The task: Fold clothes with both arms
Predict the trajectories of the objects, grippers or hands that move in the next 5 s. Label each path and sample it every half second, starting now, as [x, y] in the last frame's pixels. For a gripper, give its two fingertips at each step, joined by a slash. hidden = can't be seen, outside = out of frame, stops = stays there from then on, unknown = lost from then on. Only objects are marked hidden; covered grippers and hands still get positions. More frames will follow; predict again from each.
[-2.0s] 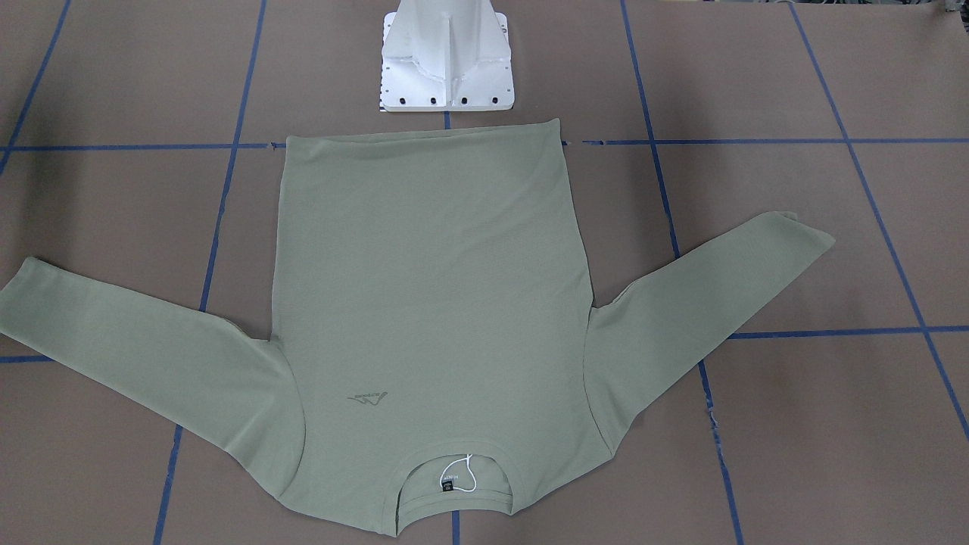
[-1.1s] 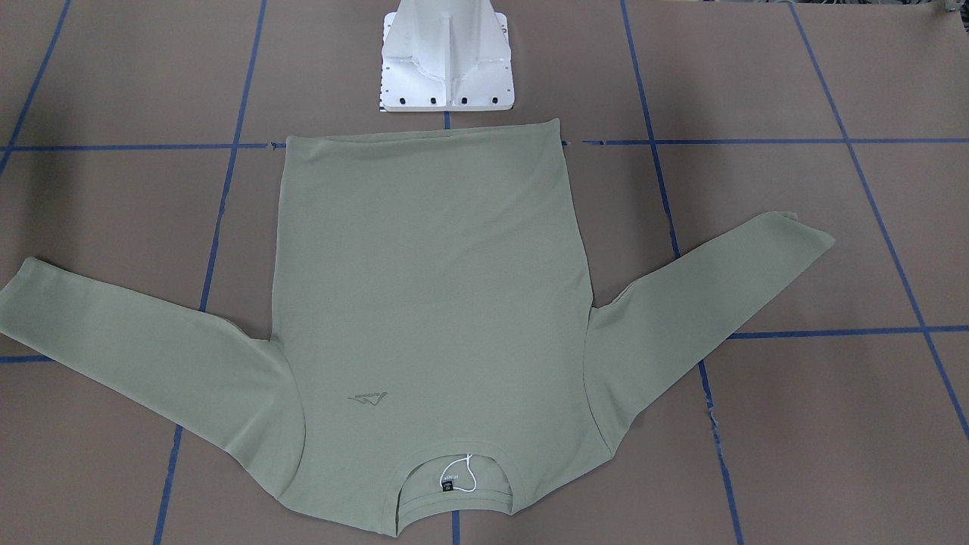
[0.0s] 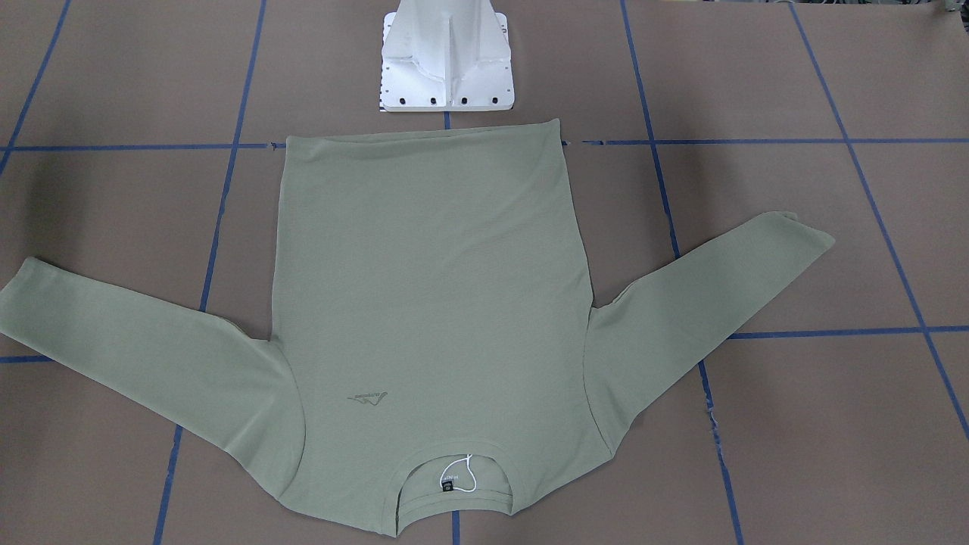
robot's right gripper: outside outside [3, 324]/outside [5, 317]/outside [6, 317]/outside [1, 321]/outside stops

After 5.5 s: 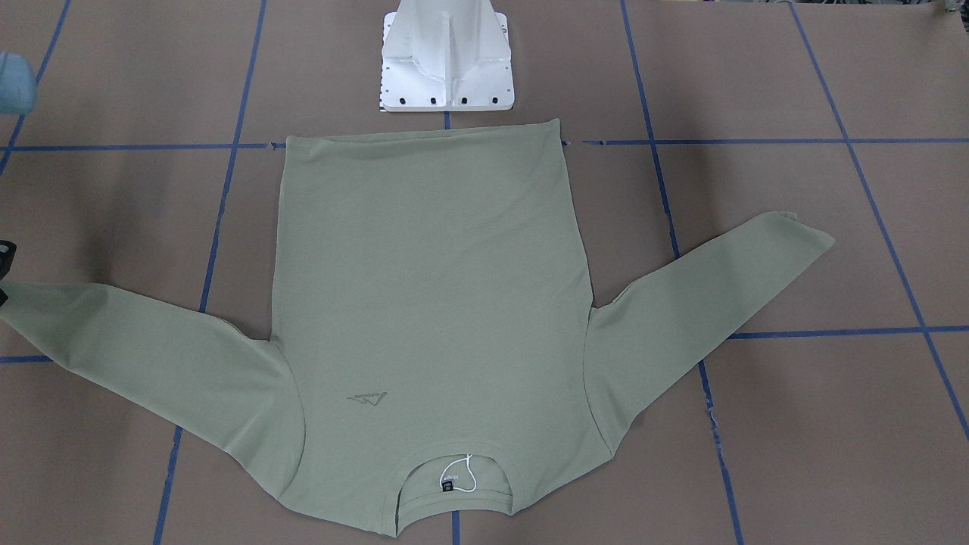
green long-sleeved shirt: [424, 335] [432, 335] [454, 333] [464, 332] [469, 330] stops
robot's left gripper: outside outside outside outside outside outside outside outside outside outside [951, 223]/[892, 199]
robot's right gripper: [3, 306]/[0, 306] [60, 309]/[57, 308] [255, 317]/[253, 316] [424, 333]/[422, 332] [485, 322]/[483, 321] [536, 303]/[534, 303] [554, 288]/[552, 288] [595, 298]/[568, 293] [602, 322]/[532, 305] [424, 372]/[347, 366] [148, 340]/[60, 355]

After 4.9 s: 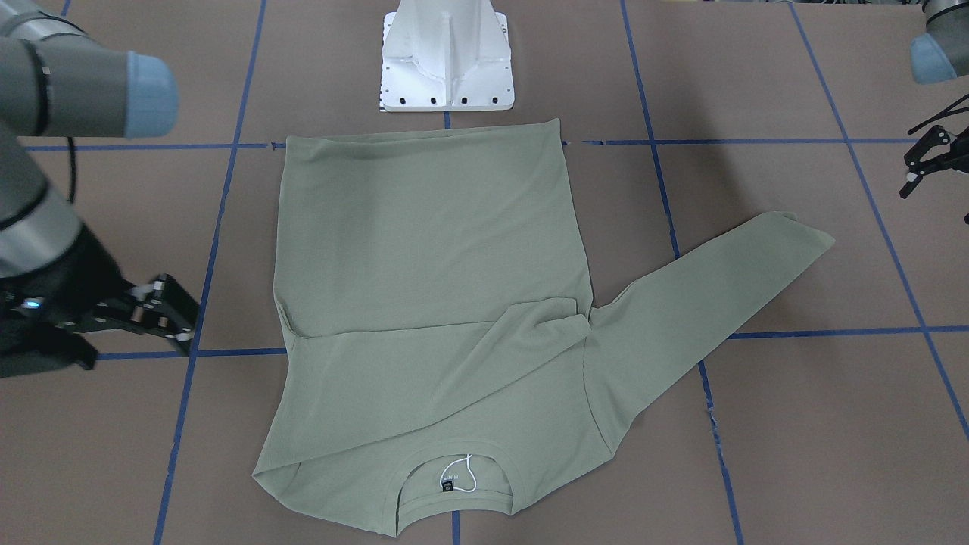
robot's left gripper: [966, 223]/[906, 199] [903, 228]/[849, 204] [870, 241]/[823, 219] [857, 259]/[820, 241] [848, 259]/[812, 240] [842, 256]/[806, 236] [834, 254]/[803, 236] [824, 252]/[801, 238] [816, 249]/[800, 239] [809, 241]/[806, 239] [798, 228]/[797, 227]
robot's right gripper: [196, 351]/[110, 363] [16, 285]/outside outside stops

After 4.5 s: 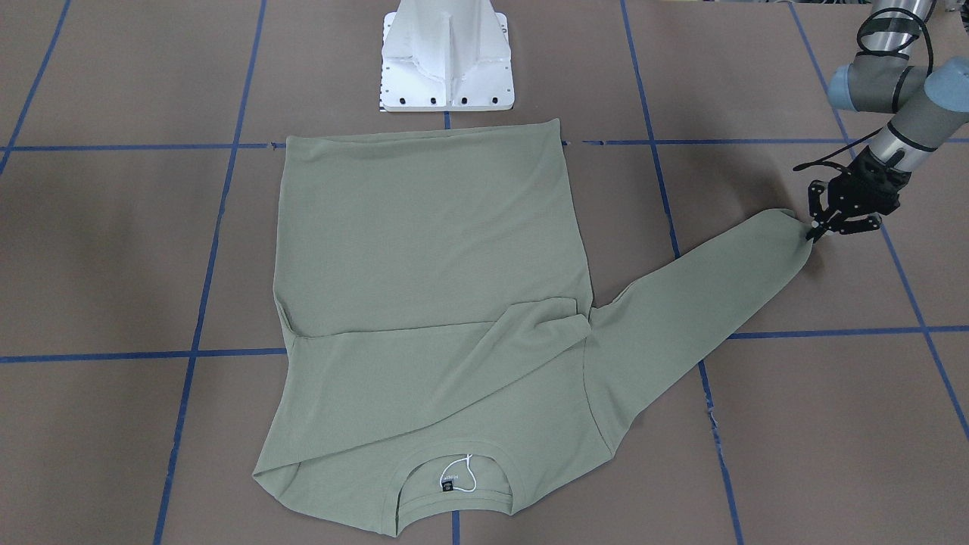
green long-sleeved shirt: [472, 329] [471, 329] [467, 329] [462, 331] [457, 332] [449, 332] [442, 333] stops
robot's left gripper: [810, 242]/[806, 239] [798, 228]/[797, 227] [800, 241]/[798, 240] [789, 283]/[787, 282] [701, 308]/[699, 307] [504, 334]/[503, 334] [389, 326]/[387, 326] [354, 310]/[352, 309] [343, 300]/[324, 298] [362, 305]/[301, 296] [462, 284]/[403, 268]
robot's right gripper: outside outside outside outside outside outside outside outside outside outside [8, 248]/outside

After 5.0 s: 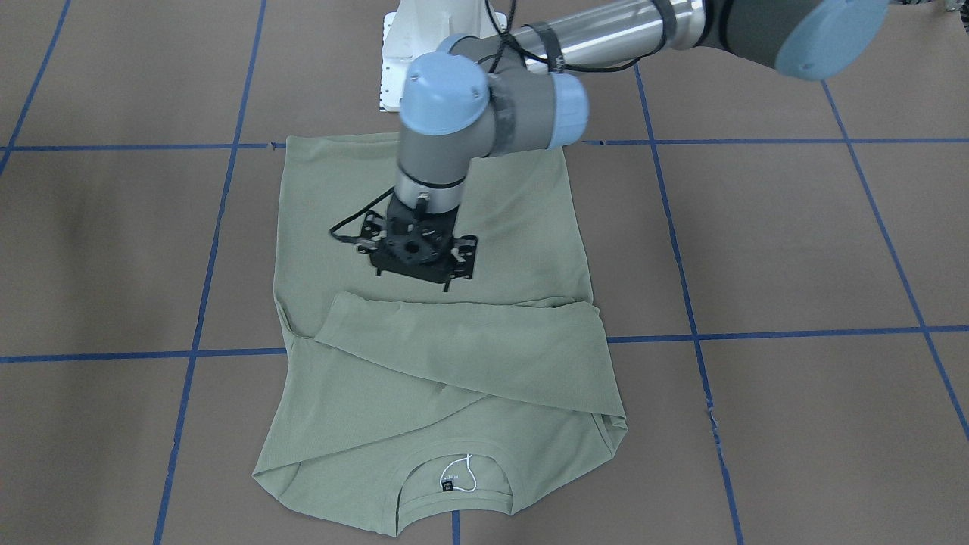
robot's left gripper: [477, 279]/[418, 262] [591, 208]/[536, 189] [596, 162]/[549, 151] [574, 132]/[541, 129] [569, 126]/[540, 124] [568, 129]/[543, 127] [564, 131]/[544, 130] [554, 128]/[550, 128] [549, 121]/[548, 120] [543, 112]/[542, 112] [540, 108]/[539, 107]
robot's right gripper: [26, 247]/outside [191, 202]/[135, 204] [233, 156]/[186, 158] [250, 144]/[204, 147] [252, 144]/[206, 146] [253, 143]/[207, 146] [253, 143]/[207, 146] [253, 143]/[208, 146] [260, 142]/[217, 142] [277, 141]/[239, 138] [296, 137]/[255, 133]

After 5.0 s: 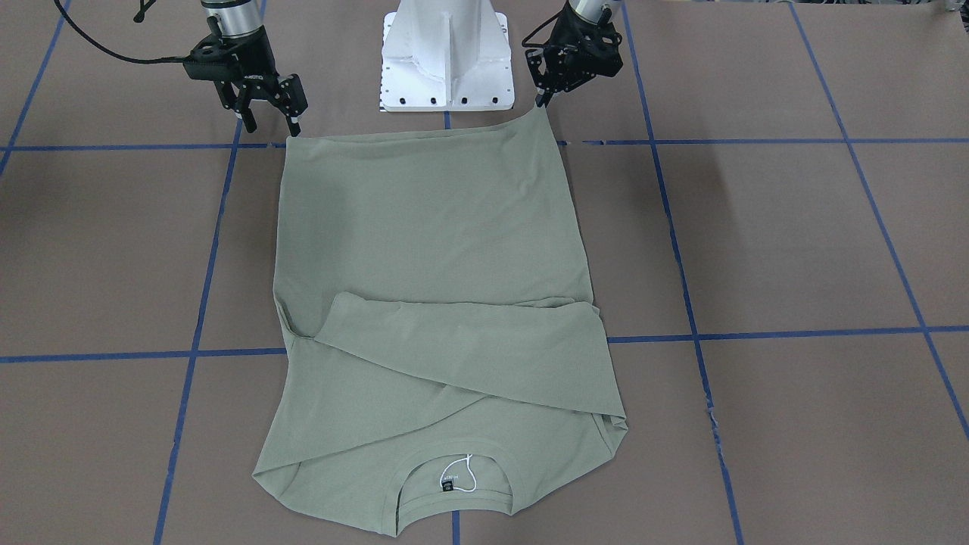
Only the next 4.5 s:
green long-sleeved shirt: [438, 330] [438, 330] [438, 330] [438, 330] [438, 330] [438, 329] [438, 324] [440, 312] [443, 292] [447, 272]
robot's left gripper: [540, 107]/[539, 107] [540, 102]/[538, 102] [540, 101]/[538, 101] [539, 100]/[538, 100] [539, 100]/[537, 100] [539, 100]/[537, 99] [538, 95]/[537, 95] [554, 21]/[553, 21] outside [600, 114]/[598, 114]
robot's right gripper: [296, 137]/[256, 133] [309, 146]/[274, 142] [310, 149]/[278, 146] [308, 148]/[285, 145] [302, 148]/[284, 146] [293, 148]/[286, 147] [295, 138]/[293, 138] [279, 70]/[278, 69] [270, 40]/[269, 40] [288, 131]/[286, 130]

